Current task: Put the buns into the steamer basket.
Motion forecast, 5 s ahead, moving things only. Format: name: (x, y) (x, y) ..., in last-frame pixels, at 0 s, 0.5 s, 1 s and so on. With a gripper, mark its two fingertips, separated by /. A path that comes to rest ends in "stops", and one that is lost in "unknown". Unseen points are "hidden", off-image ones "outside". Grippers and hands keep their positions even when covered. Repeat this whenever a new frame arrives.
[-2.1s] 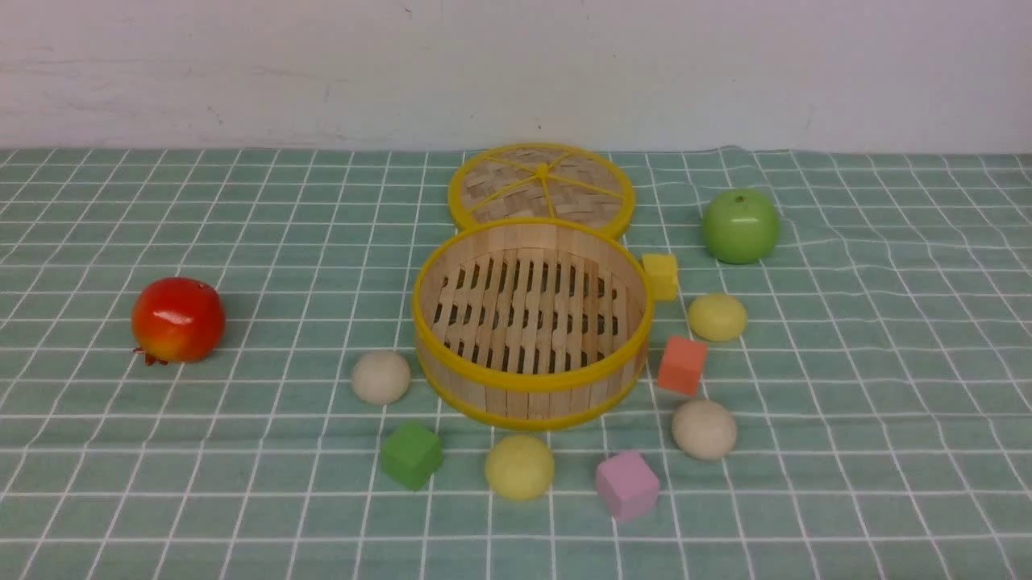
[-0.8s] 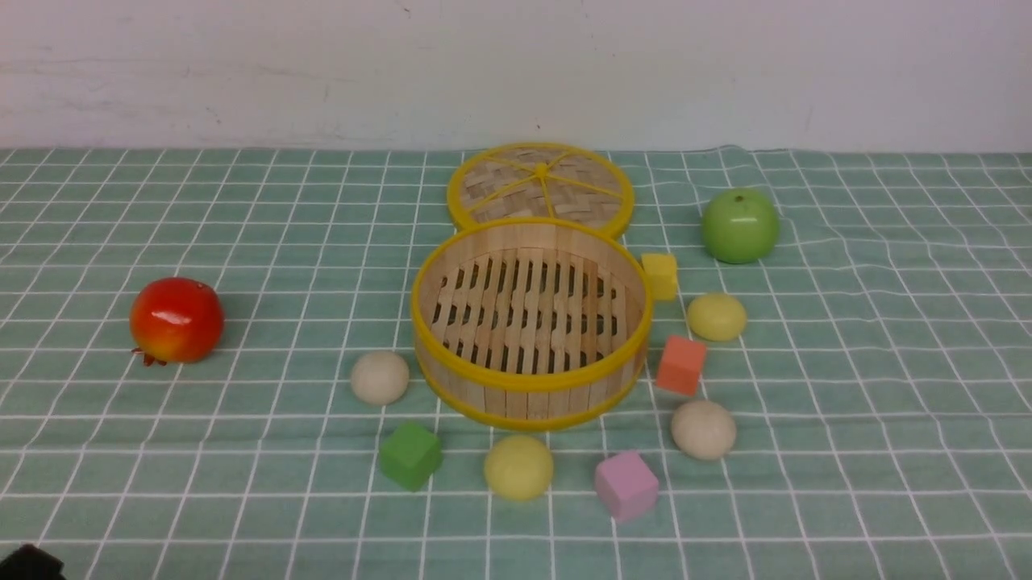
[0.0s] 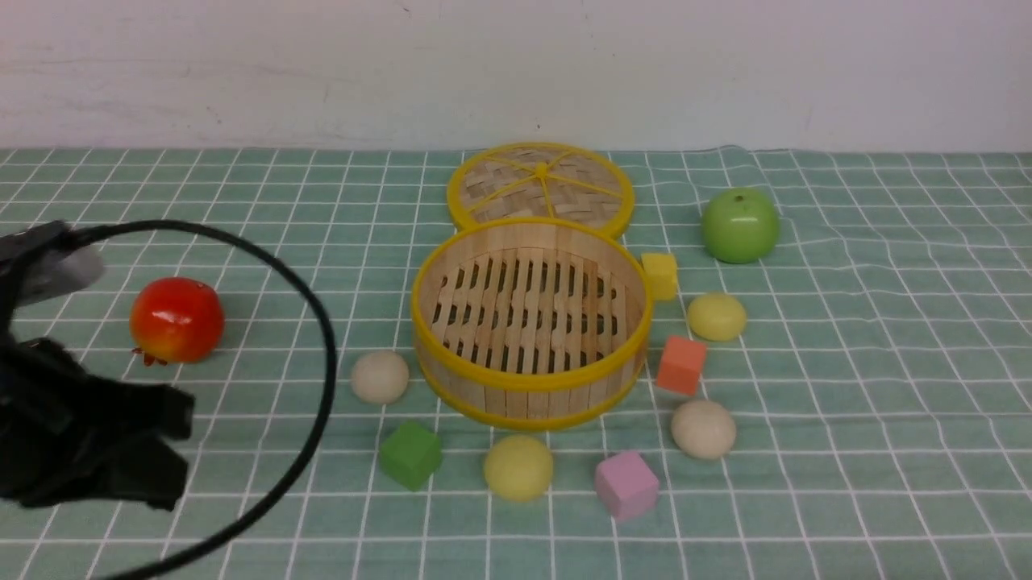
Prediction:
white bun: (381, 377) (381, 377) (381, 377) (379, 373) (376, 366) (471, 280) (476, 292) hidden hidden hidden hidden
yellow bun: (519, 467) (519, 467) (519, 467) (519, 467) (519, 467) (519, 467) (519, 467) (519, 468) (519, 470) (518, 456) (510, 386)
robot's left gripper: (161, 473)/(163, 473) (374, 379)/(374, 379) (365, 344)/(391, 346) (368, 359)/(398, 361) (376, 344)/(377, 344) (472, 258)/(474, 259) (445, 245)/(495, 254) (552, 429)/(553, 429) (527, 444)/(564, 463) (541, 462)/(541, 462) (532, 304)/(532, 304)

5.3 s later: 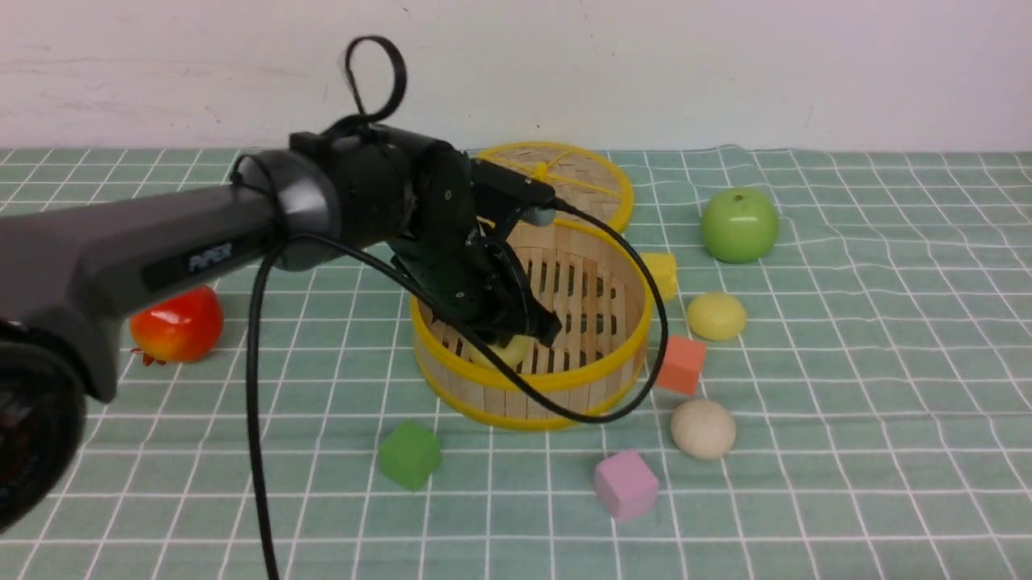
white bun: (703, 429) (703, 429) (703, 429) (703, 429) (703, 429) (704, 429) (704, 429) (709, 404) (670, 326) (587, 322) (575, 335)
robot's left gripper: (506, 323)/(519, 329) (501, 225)/(519, 230) (316, 319)/(316, 319) (201, 433)/(201, 433) stops
robot's right gripper: outside outside outside outside outside (933, 510)/(961, 507) (703, 413)/(736, 403) (675, 415)/(705, 406) (670, 298)/(673, 297) (568, 313)/(585, 306) (603, 242)/(659, 209)

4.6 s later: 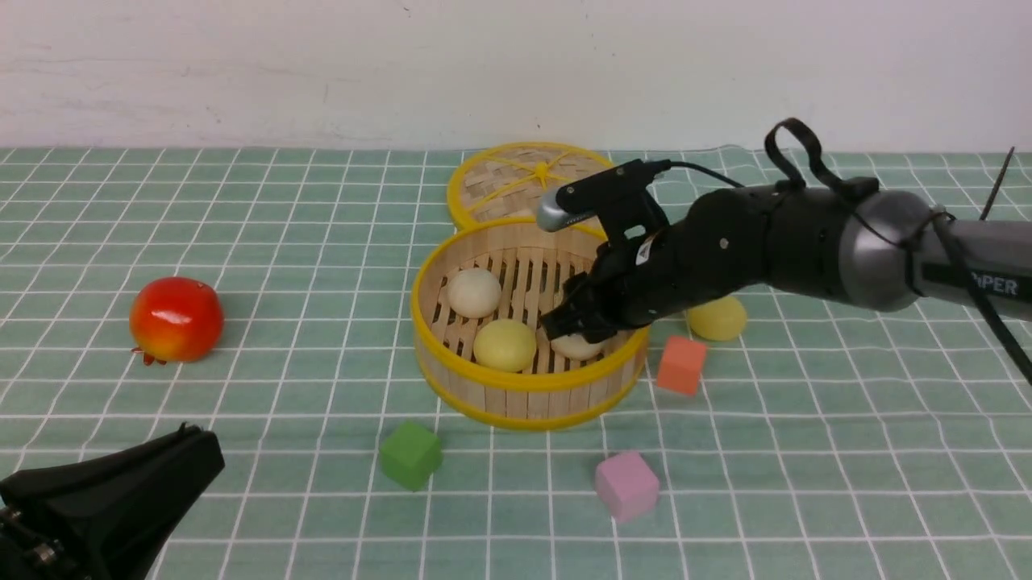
yellow bun: (716, 316) (716, 316) (715, 316) (716, 314) (735, 296) (580, 227) (548, 284) stops
robot's right gripper: (560, 320)/(590, 306) (666, 223)/(720, 199) (713, 283)/(750, 276) (697, 301)/(732, 295) (722, 274)/(724, 274) (585, 194)/(587, 193) (526, 260)/(567, 256) (738, 234)/(784, 222) (984, 261)/(984, 261) outside outside

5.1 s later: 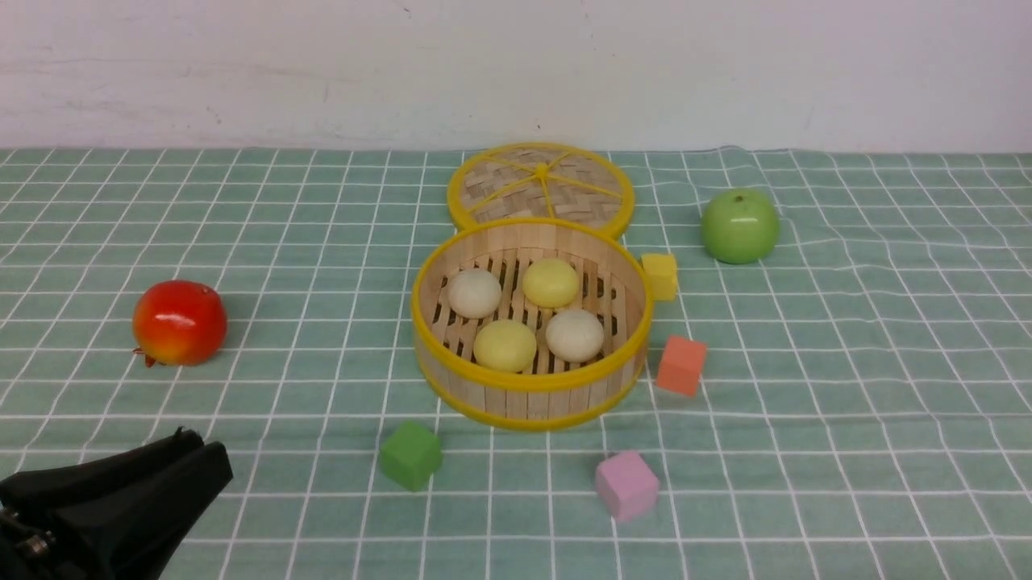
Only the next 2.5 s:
robot's left gripper: (194, 439)/(215, 448) (193, 439)/(216, 449) (192, 439)/(217, 449) outside outside outside

